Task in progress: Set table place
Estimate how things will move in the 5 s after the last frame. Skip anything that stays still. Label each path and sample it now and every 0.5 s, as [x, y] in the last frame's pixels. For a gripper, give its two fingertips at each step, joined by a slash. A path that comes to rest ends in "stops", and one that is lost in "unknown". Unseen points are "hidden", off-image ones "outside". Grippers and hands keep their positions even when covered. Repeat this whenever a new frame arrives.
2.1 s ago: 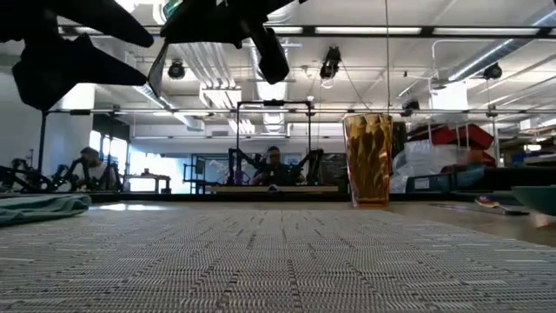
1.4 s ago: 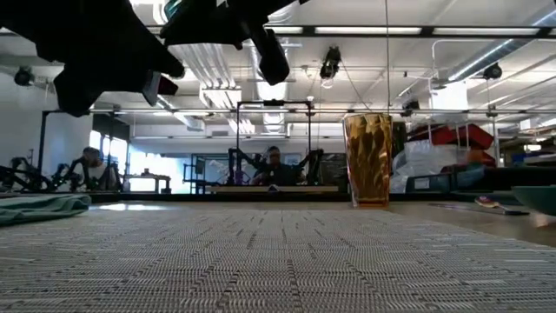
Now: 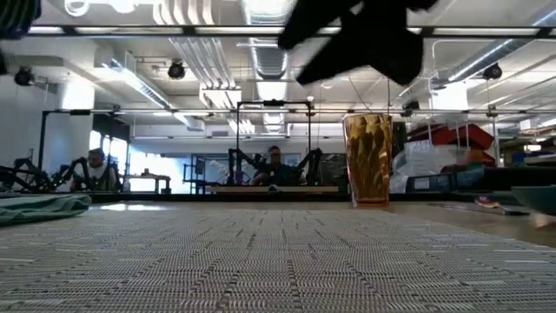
iridescent fork: [12, 23] hidden [14, 143] [12, 137] [11, 159] [8, 184] [7, 186] [7, 189] [7, 198] stops
grey woven placemat: [269, 257] [269, 257] [256, 259] [250, 259] [250, 259] [250, 259] [247, 259] stops
green cloth napkin: [40, 209] [40, 209] [33, 207] [30, 207] stops
right gripper: [281, 44]/[299, 81] [251, 83]/[270, 130] [249, 80]/[265, 122] [248, 80]/[263, 119] [248, 80]/[263, 120] [248, 80]/[263, 121] [248, 80]/[263, 121] [248, 79]/[263, 121] [248, 77]/[263, 123] [248, 79]/[263, 123] [249, 83]/[263, 122]

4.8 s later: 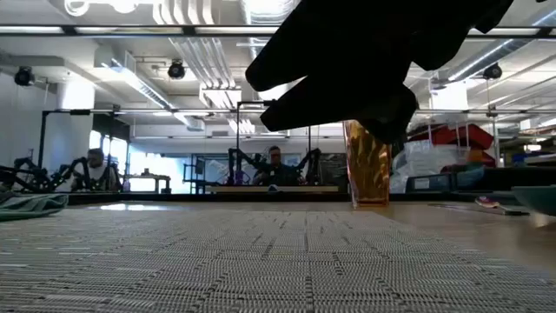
iridescent fork: [4, 200] [4, 200] [4, 200] [4, 200] [4, 200] [7, 200] [20, 201] [39, 204] stops
grey woven placemat: [245, 259] [245, 259] [245, 259] [245, 259] [245, 259] [252, 259] [269, 258] [281, 257] stops
green cloth napkin: [29, 206] [29, 206] [29, 206] [29, 206] [29, 206] [32, 207] [43, 209] [55, 212] stops
right gripper: [248, 81]/[263, 123] [249, 84]/[263, 121] [250, 85]/[262, 119] [253, 87]/[264, 123] [261, 104]/[271, 136] [330, 183]/[342, 194] [422, 200]/[435, 205] [465, 138]/[474, 141] [504, 125]/[513, 126] [465, 163]/[475, 161] [478, 194]/[491, 193]

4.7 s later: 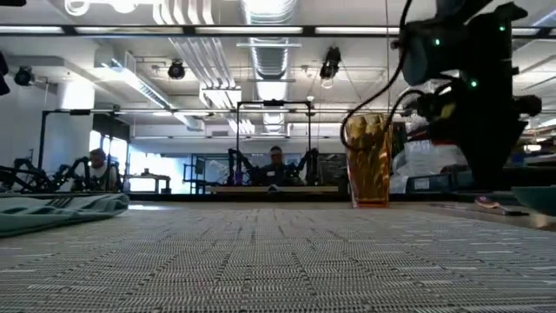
iridescent spoon: [499, 206] [499, 206] [499, 206] [500, 206] [497, 205] [493, 199] [478, 172] [464, 127] [447, 133] [447, 157] [448, 181]
right gripper: [480, 187]/[491, 187] [476, 198]/[492, 196] [475, 206]/[494, 203] [482, 207]/[502, 205] [485, 208]/[493, 207] [475, 202]/[482, 201] [459, 177]/[466, 175] [439, 135]/[446, 134] [413, 145]/[420, 146] [416, 166]/[424, 166] [419, 186]/[427, 187]

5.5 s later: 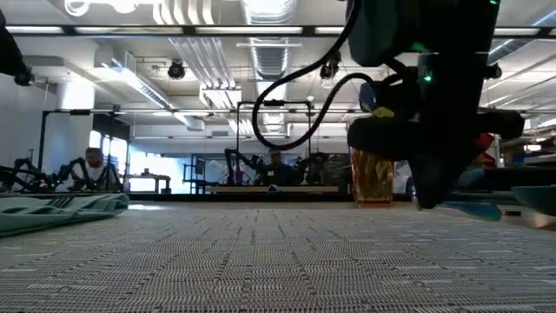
iridescent spoon: [448, 205] [443, 210] [437, 216] [434, 215] stops
left gripper: outside outside outside outside outside outside [68, 94]/[69, 83] [87, 147]/[89, 139] [119, 171]/[123, 164] [151, 164]/[156, 158] [148, 221]/[155, 217]
right gripper: [422, 207]/[430, 207] [418, 211]/[431, 210] [414, 216]/[433, 212] [412, 205]/[432, 199] [410, 194]/[432, 186] [416, 175]/[437, 165] [408, 98]/[428, 102] [449, 117]/[468, 118] [447, 176]/[457, 179] [469, 214]/[500, 219] [473, 221]/[501, 228]

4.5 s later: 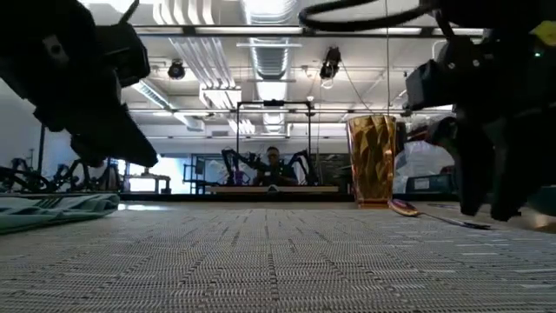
dark green plate: [539, 200] [539, 200] [539, 200] [539, 200] [473, 152] [407, 104] [305, 79] [249, 138] [228, 189] [222, 204] [222, 204]
left gripper: [151, 164]/[156, 158] [148, 221]/[155, 217] [157, 192]/[163, 187] [166, 163]/[171, 157] [165, 152]/[170, 146] [163, 141]/[169, 135] [134, 107]/[140, 102] [116, 78]/[121, 74] [115, 70]/[120, 66] [122, 68]/[127, 63] [127, 66]/[133, 61]
right gripper: [469, 214]/[500, 219] [473, 221]/[501, 228] outside outside outside outside [332, 28]/[340, 43] [261, 114]/[265, 130] [257, 126]/[262, 136] [372, 117]/[377, 122] [459, 152]/[465, 156]

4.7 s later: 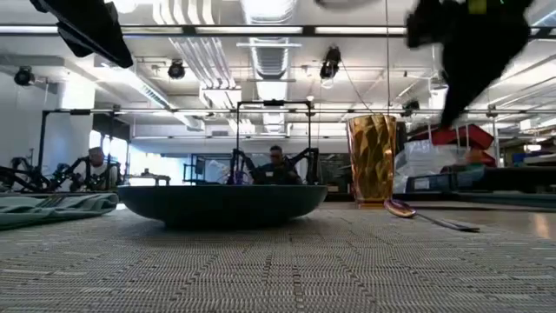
iridescent table knife: [485, 209] [485, 209] [485, 209] [485, 212] [483, 216] stops
left gripper: [126, 67]/[131, 62] [128, 65]/[134, 60] [129, 63]/[135, 59] [136, 56]/[142, 50] [156, 58]/[162, 52] [248, 44]/[253, 22] [406, 56]/[417, 30] [554, 97]/[554, 78] outside outside outside
right gripper: [442, 123]/[447, 127] [471, 172]/[477, 175] [489, 208]/[503, 210] [512, 213]/[526, 215] [520, 218]/[533, 220] [533, 225]/[549, 228] outside outside outside outside outside

